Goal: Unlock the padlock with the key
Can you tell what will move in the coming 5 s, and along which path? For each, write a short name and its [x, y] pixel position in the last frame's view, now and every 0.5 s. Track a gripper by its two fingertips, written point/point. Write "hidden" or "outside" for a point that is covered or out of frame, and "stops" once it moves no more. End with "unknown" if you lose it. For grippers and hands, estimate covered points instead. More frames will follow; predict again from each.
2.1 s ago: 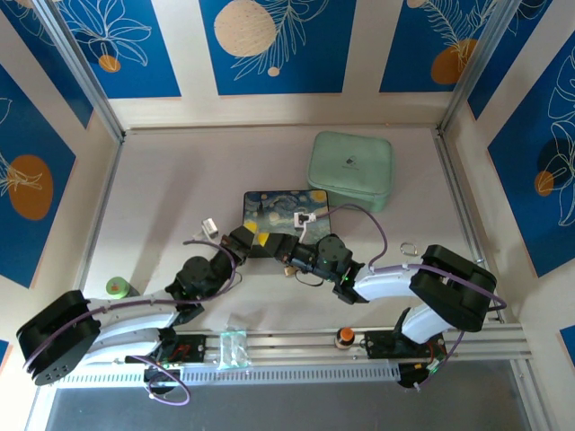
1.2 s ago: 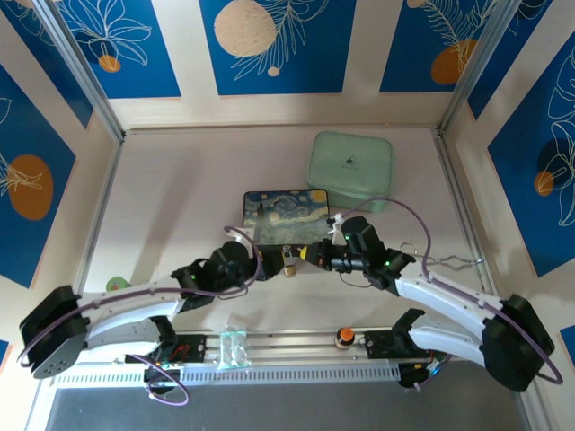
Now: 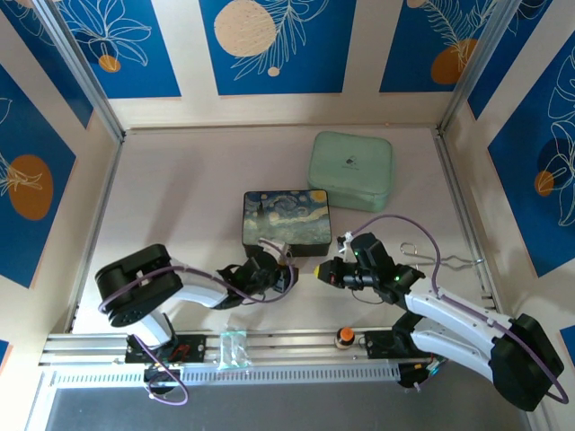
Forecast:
small brass padlock: [289, 265] [290, 264] [290, 261] [290, 256] [291, 251] [292, 248] [293, 247] [293, 246] [291, 244] stops
robot's left gripper: [284, 266]/[296, 270] [293, 266]/[296, 266] [295, 264]/[297, 264] [295, 258]/[298, 257] [298, 252]/[300, 251] [300, 251]/[302, 249] [301, 249]/[303, 248] [302, 249]/[303, 247] [299, 247]/[301, 246] [299, 245]/[300, 244] [299, 241]/[300, 239]
robot's right gripper: [317, 272]/[317, 272] [317, 274]/[317, 274] [311, 277]/[311, 277] [313, 272]/[313, 272] [309, 269]/[309, 270] [309, 266]/[309, 266] [313, 265]/[313, 265] [311, 261]/[311, 262] [306, 259]/[306, 259] [305, 256]/[305, 256] [305, 249]/[305, 249]

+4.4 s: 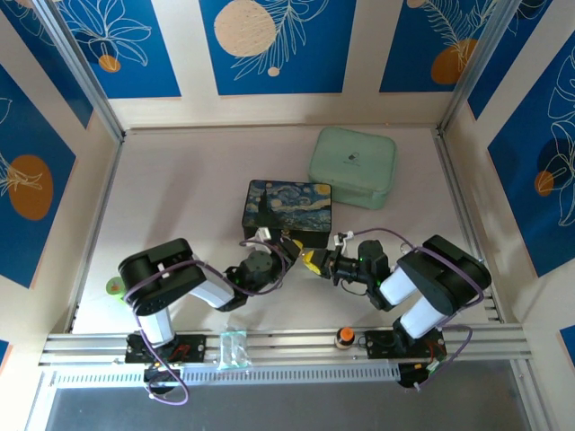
small brass padlock: [290, 242] [291, 240] [291, 238] [292, 236] [292, 239] [293, 242] [293, 244] [293, 248] [294, 253] stops
small metal key: [303, 254] [303, 253] [303, 251] [304, 250] [305, 253] [306, 256] [307, 257] [307, 261] [307, 265] [303, 267] [302, 268]
robot's left gripper: [299, 246]/[300, 245] [299, 241]/[300, 240] [301, 241]/[302, 239] [301, 240]/[302, 238] [301, 246]/[302, 245] [301, 246]/[302, 244] [301, 248]/[302, 246] [302, 253]/[303, 251] [301, 257]/[302, 256] stops
robot's right gripper: [305, 256]/[305, 256] [304, 250]/[304, 250] [305, 248]/[305, 248] [306, 247]/[308, 251] [310, 243]/[314, 250] [313, 261]/[315, 263] [309, 259]/[309, 259] [312, 264]/[313, 264] [318, 276]/[323, 277] [304, 269]/[312, 265] [304, 270]/[309, 266]

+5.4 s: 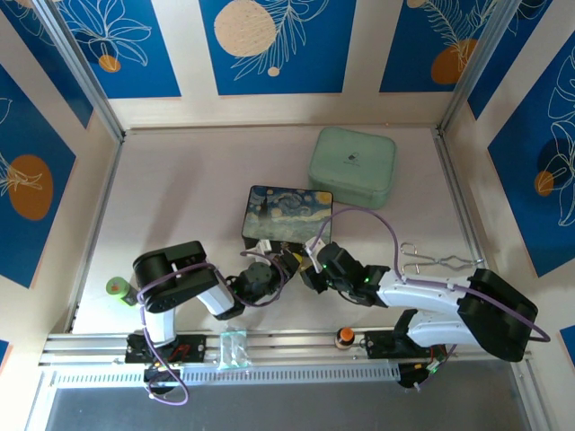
Starry Night tin box: [287, 220] [288, 221] [288, 220] [286, 223] [285, 225] [279, 226] [275, 226] stops
small brass padlock: [291, 255] [291, 255] [293, 253] [289, 257] [286, 260] [277, 264] [269, 266] [264, 267] [261, 268] stops
small metal key: [302, 268] [301, 268] [304, 267] [300, 271] [296, 276] [286, 281] hidden hidden hidden hidden hidden
robot's left gripper: [298, 259]/[299, 258] [299, 259]/[300, 258] [299, 258]/[300, 256] [295, 263]/[296, 261] [292, 264]/[294, 263] [281, 270]/[283, 269] [268, 273]/[273, 272] [263, 273]/[269, 273] [258, 274]/[265, 274] stops
robot's right gripper: [305, 270]/[311, 266] [304, 272]/[307, 269] [304, 273]/[305, 272] [308, 271]/[311, 270] [308, 268]/[318, 265] [314, 264]/[327, 263] stops

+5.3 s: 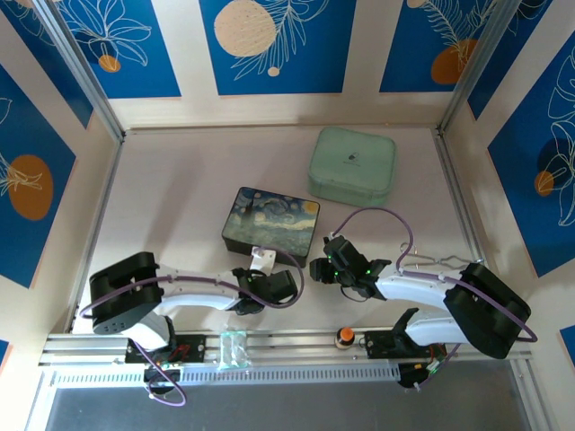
small metal key: hidden hidden hidden hidden [255, 285] hidden [247, 283] [247, 281] stops
robot's left gripper: [256, 274]/[261, 275] [254, 274]/[260, 275] [254, 273]/[270, 276] [240, 249]/[265, 249] [226, 245]/[250, 241] [227, 252]/[250, 248] [223, 250]/[248, 246] [221, 250]/[247, 246] [211, 226]/[241, 224] [214, 222]/[242, 222] [218, 223]/[244, 223]
robot's right gripper: [315, 267]/[327, 266] [315, 267]/[327, 266] [314, 270]/[326, 269] [300, 278]/[312, 274] [261, 274]/[272, 269] [255, 275]/[265, 271] [253, 274]/[263, 270] [252, 271]/[258, 269] [259, 270]/[260, 270] [264, 267]/[265, 267] [264, 269]/[272, 267]

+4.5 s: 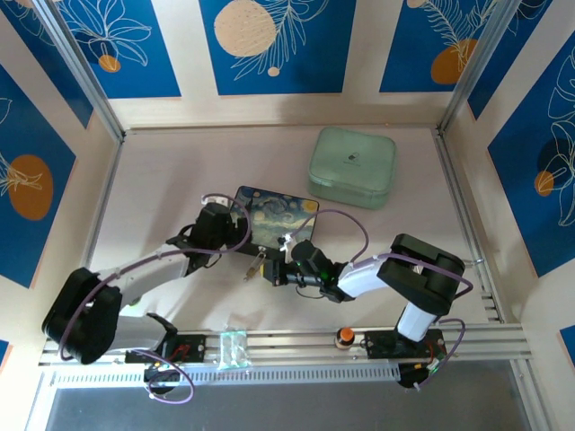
robot's left gripper: [214, 222]/[242, 222] [218, 223]/[244, 223] [217, 225]/[243, 224] [219, 226]/[242, 224] [218, 226]/[241, 225] [218, 226]/[241, 225] [211, 228]/[237, 226] [212, 229]/[222, 227] [215, 265]/[228, 261] [227, 251]/[239, 249] [235, 255]/[241, 254]
robot's right gripper: [264, 267]/[265, 267] [264, 269]/[273, 267] [254, 274]/[268, 270] [244, 279]/[258, 275] [241, 273]/[253, 271] [249, 267]/[258, 267] [277, 269]/[277, 269] [273, 273]/[290, 271] [258, 272]/[275, 270] [265, 272]/[281, 271] [263, 268]/[279, 268]

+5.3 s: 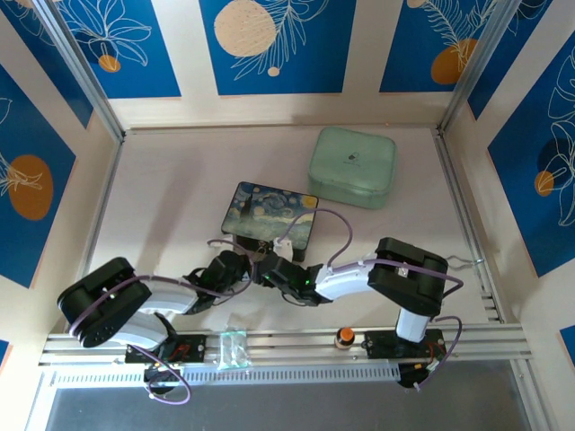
Starry Night tin box: [270, 221] [270, 221] [271, 220] [274, 222] [278, 220] [277, 216] [277, 212] [277, 209] [277, 209] [278, 208] [279, 205]
small brass padlock: [256, 260] [256, 261] [258, 261] [272, 264] [278, 261] [279, 253] [280, 244] [280, 239] [281, 238] [283, 237] [290, 232]
robot's left gripper: [244, 259]/[246, 259] [246, 270]/[247, 270] [226, 262]/[227, 262] [232, 213]/[249, 212] [237, 209]/[254, 208] [236, 210]/[253, 209] [238, 209]/[254, 208] [227, 210]/[250, 208] [230, 226]/[249, 220] [237, 222]/[248, 219] [238, 218]/[248, 217]
robot's right gripper: [258, 266]/[274, 265] [259, 265]/[275, 264] [264, 265]/[271, 264] [273, 269]/[277, 269] [274, 265]/[277, 267] [271, 259]/[274, 261] [274, 247]/[275, 250] [279, 243]/[281, 246] [279, 243]/[281, 245] [280, 241]/[281, 243] [290, 233]/[291, 235]

